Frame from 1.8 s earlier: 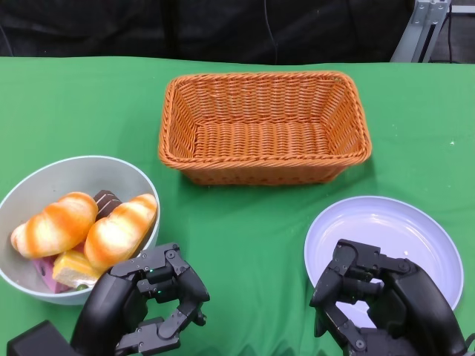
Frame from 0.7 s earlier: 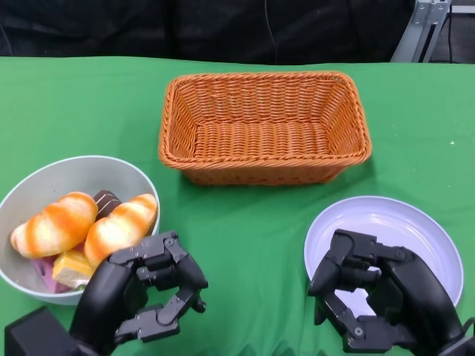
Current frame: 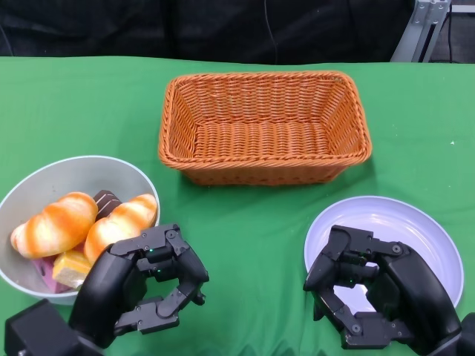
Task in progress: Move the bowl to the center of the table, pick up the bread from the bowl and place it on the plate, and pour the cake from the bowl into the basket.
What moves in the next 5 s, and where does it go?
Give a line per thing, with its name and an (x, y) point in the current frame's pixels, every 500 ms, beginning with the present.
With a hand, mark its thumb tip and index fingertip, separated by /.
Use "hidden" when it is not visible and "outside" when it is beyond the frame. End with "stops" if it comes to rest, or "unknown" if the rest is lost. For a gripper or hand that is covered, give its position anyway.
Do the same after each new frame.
grey bowl: (77, 230) (77, 230) (77, 230) (77, 230) (77, 230) (79, 230) (84, 231) (88, 232) (117, 244) (153, 260) (186, 274)
ring-shaped bread: (55, 225) (55, 225) (55, 225) (55, 225) (55, 225) (57, 226) (61, 227) (66, 229) (93, 241) (126, 256) (158, 270)
croissant: (121, 231) (121, 231) (121, 231) (121, 231) (121, 231) (123, 232) (129, 232) (134, 232) (164, 246) (199, 263) (233, 280)
chocolate cake slice: (102, 209) (102, 209) (102, 209) (102, 209) (102, 209) (103, 209) (107, 210) (111, 211) (137, 222) (168, 236) (198, 249)
yellow cake slice: (79, 271) (79, 271) (79, 271) (79, 271) (79, 271) (81, 271) (88, 272) (95, 273) (124, 287) (158, 305) (191, 323)
magenta cake slice: (50, 271) (50, 271) (50, 271) (50, 271) (50, 271) (53, 272) (58, 273) (64, 274) (92, 287) (124, 302) (154, 317)
pink striped cake slice: (73, 252) (73, 252) (73, 252) (73, 252) (73, 252) (75, 252) (81, 253) (86, 254) (115, 266) (149, 282) (182, 297)
left robot hand: (199, 275)/(207, 280) (147, 216)/(144, 185) (94, 158)/(80, 90) (53, 160)/(25, 94) (38, 172)/(3, 119) (41, 179)/(2, 137) (48, 186)/(2, 146) (56, 192)/(2, 155) (83, 205)/(38, 172) (115, 220)/(85, 193) (145, 233)/(127, 211)
right robot hand: (312, 285)/(304, 289) (311, 286)/(302, 290) (310, 287)/(300, 290) (307, 288)/(297, 290) (303, 289)/(293, 291) (300, 289)/(290, 293) (299, 290)/(289, 293) (297, 291)/(288, 294) (294, 291)/(285, 295) (291, 292)/(281, 295) (287, 293)/(277, 297)

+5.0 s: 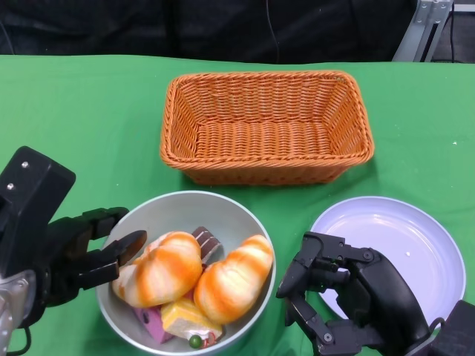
grey bowl: (186, 274) (208, 283) (213, 285) stops
ring-shaped bread: (158, 270) (179, 279) (185, 280) stops
croissant: (233, 280) (256, 291) (262, 293) stops
chocolate cake slice: (198, 249) (217, 257) (222, 259) stops
yellow cake slice: (191, 323) (212, 332) (217, 334) stops
magenta cake slice: (154, 317) (173, 328) (179, 330) stops
pink striped cake slice: (182, 297) (203, 306) (208, 308) (207, 308) (207, 308) (207, 308) (207, 308) (207, 308) (207, 308) (207, 308) hidden
left robot hand: (145, 233)/(127, 211) (165, 241)/(149, 219) (170, 243)/(155, 219) (149, 202)/(135, 161) (132, 193)/(129, 148) (126, 211)/(136, 200) (126, 212)/(138, 208) (127, 206)/(138, 203) (138, 202)/(144, 199) (149, 197)/(149, 200) (146, 191)/(144, 194)
right robot hand: (287, 293)/(277, 297) (287, 293)/(276, 295) (286, 291)/(276, 293) (285, 291)/(275, 293) (287, 289)/(276, 291) (299, 285)/(289, 286) (305, 278)/(295, 276) (308, 271)/(299, 265) (261, 306)/(220, 240) (232, 319)/(182, 234) (221, 320)/(174, 239)

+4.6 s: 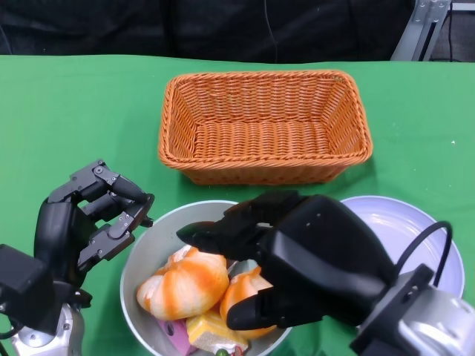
grey bowl: (212, 285) (212, 285) (212, 285) (212, 285) (212, 280) (211, 276) (209, 273) (208, 272) (207, 267) stops
ring-shaped bread: (183, 280) (183, 280) (183, 280) (183, 280) (183, 276) (183, 271) (181, 270) (179, 271) (179, 264) (182, 240) (186, 213)
croissant: (260, 293) (260, 293) (260, 293) (260, 293) (260, 286) (258, 280) (256, 275) (255, 272) (253, 264) (253, 261) (253, 258)
chocolate cake slice: (221, 259) (221, 259) (221, 259) (221, 259) (219, 255) (215, 251) (210, 249) (208, 248) (205, 244) stops
yellow cake slice: (216, 334) (216, 334) (216, 334) (216, 334) (218, 328) (219, 321) (218, 317) (219, 315) (217, 311) (218, 309) (220, 308)
magenta cake slice: (177, 330) (177, 330) (177, 330) (177, 330) (179, 325) (180, 321) (180, 318) (180, 318) (179, 311) (178, 309) (179, 307)
pink striped cake slice: (207, 308) hidden hidden hidden hidden hidden hidden (205, 292) (203, 287) stops
left robot hand: (151, 196)/(150, 200) (145, 189)/(143, 193) (138, 183)/(136, 185) (131, 177)/(128, 178) (117, 172)/(125, 170) (110, 170)/(124, 166) (112, 171)/(125, 166) (114, 175)/(127, 171) (114, 178)/(125, 175) (111, 179)/(121, 176) (108, 181)/(117, 177)
right robot hand: (228, 320)/(177, 234) (219, 320)/(173, 240) (211, 321)/(169, 247) (202, 322)/(165, 254) (202, 314)/(168, 248) (201, 307)/(169, 243) (197, 304)/(166, 244) (197, 303)/(167, 250) (200, 294)/(171, 240) (205, 274)/(177, 218) (212, 251)/(183, 194)

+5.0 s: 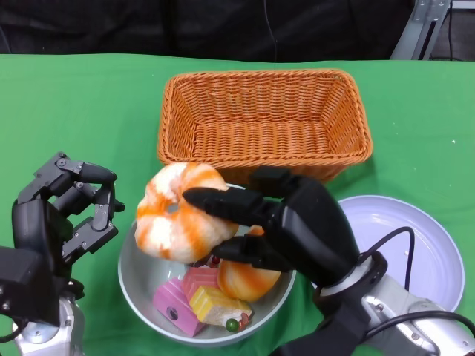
ring-shaped bread: (186, 213) (242, 206) (297, 199) (353, 191) (376, 208) (380, 220) (382, 231) (379, 230) (376, 217) (379, 209) (378, 210)
left robot hand: (108, 181)/(117, 177) (104, 181)/(112, 177) (99, 181)/(108, 177) (95, 182)/(103, 177) (91, 182)/(99, 177) (88, 185)/(97, 180) (89, 186)/(96, 182) (94, 188)/(100, 183) stops
right robot hand: (212, 251)/(183, 194) (263, 245)/(241, 189) (315, 240)/(299, 184) (367, 234)/(356, 179) (387, 248)/(376, 198) (391, 258)/(380, 210) (392, 267)/(381, 220) (390, 280)/(378, 217) (376, 289)/(374, 208) stops

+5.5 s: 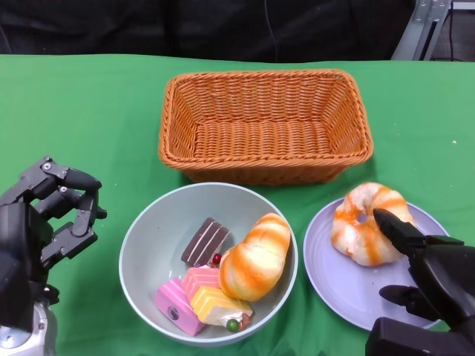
ring-shaped bread: (373, 224) (373, 238) (372, 235) (370, 231) (370, 231) (370, 231) (370, 231) hidden hidden hidden (370, 231)
left robot hand: (94, 189)/(102, 185) (95, 192)/(102, 188) (95, 192)/(103, 189) (96, 193)/(103, 189) (96, 193)/(103, 189) (97, 193)/(105, 189) (104, 194)/(111, 191) (110, 195)/(118, 192) (117, 196)/(124, 193) (124, 198)/(130, 195) (131, 200)/(137, 197)
right robot hand: (379, 291)/(373, 211) (379, 292)/(374, 212) (381, 289)/(374, 218) (383, 286)/(375, 224) (370, 282)/(359, 222) (310, 260)/(292, 202) (293, 283)/(260, 213) (285, 276)/(250, 208) (278, 268)/(241, 204) (279, 270)/(236, 213) (281, 271)/(232, 222)

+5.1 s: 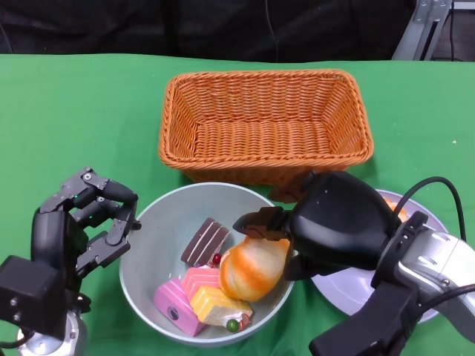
croissant: (254, 257) (254, 258) (253, 258) (251, 257) (249, 258) (248, 259) (249, 261) (248, 261) (248, 262) (249, 266) (246, 268)
chocolate cake slice: (204, 243) (204, 243) (203, 244) (197, 251) stops
magenta cake slice: (179, 307) (179, 307) (180, 309) (186, 317) (185, 317) (183, 317) (184, 317) (182, 315) (180, 314) (176, 314) (173, 314)
pink striped cake slice: (203, 284) (203, 284) (204, 285) (205, 291) (204, 291) (203, 291) (203, 290) (202, 289) (200, 289) (197, 289) (195, 290)
left robot hand: (132, 200)/(137, 197) (135, 200)/(141, 197) (139, 200)/(147, 197) (141, 202)/(151, 198) (141, 202)/(152, 197) (140, 202)/(152, 197) (142, 201)/(153, 197) (142, 199)/(155, 195) stops
right robot hand: (284, 273)/(233, 226) (287, 280)/(236, 230) (279, 281)/(233, 230) (277, 277)/(232, 226) (273, 281)/(228, 229) (268, 285)/(222, 236) (267, 287)/(221, 241) (266, 288)/(220, 244) (264, 289)/(219, 246) (260, 294)/(220, 254) (253, 296)/(215, 255)

